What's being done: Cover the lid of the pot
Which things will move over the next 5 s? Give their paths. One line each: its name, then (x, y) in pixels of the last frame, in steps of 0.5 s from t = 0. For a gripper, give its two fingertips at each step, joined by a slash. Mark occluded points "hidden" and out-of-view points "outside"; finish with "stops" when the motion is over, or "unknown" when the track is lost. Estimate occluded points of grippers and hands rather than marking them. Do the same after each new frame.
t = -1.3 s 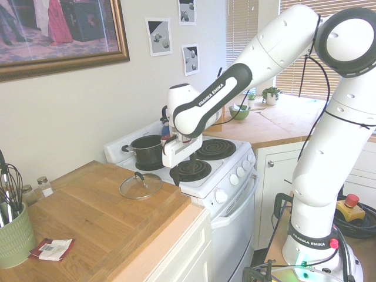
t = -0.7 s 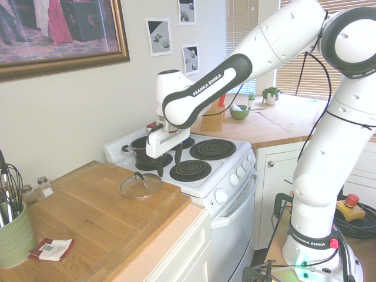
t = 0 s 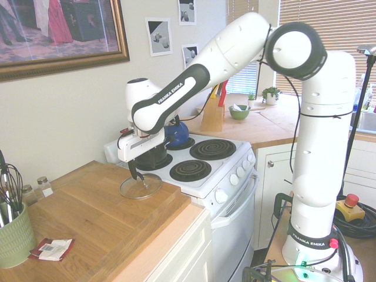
glass pot lid: (141, 186) (141, 186) (141, 186) (141, 186) (140, 186) (140, 164) (140, 139) (146, 132) (147, 135) (147, 139) (148, 141)
robot gripper: (136, 180)/(153, 167) (131, 181)/(148, 170) (129, 183)/(145, 174) (134, 182)/(143, 177) (135, 182)/(141, 178) (135, 159)/(140, 157) (135, 134)/(140, 132) (142, 127)/(147, 125) (143, 130)/(147, 129) (143, 134)/(147, 133) (143, 137)/(148, 135)

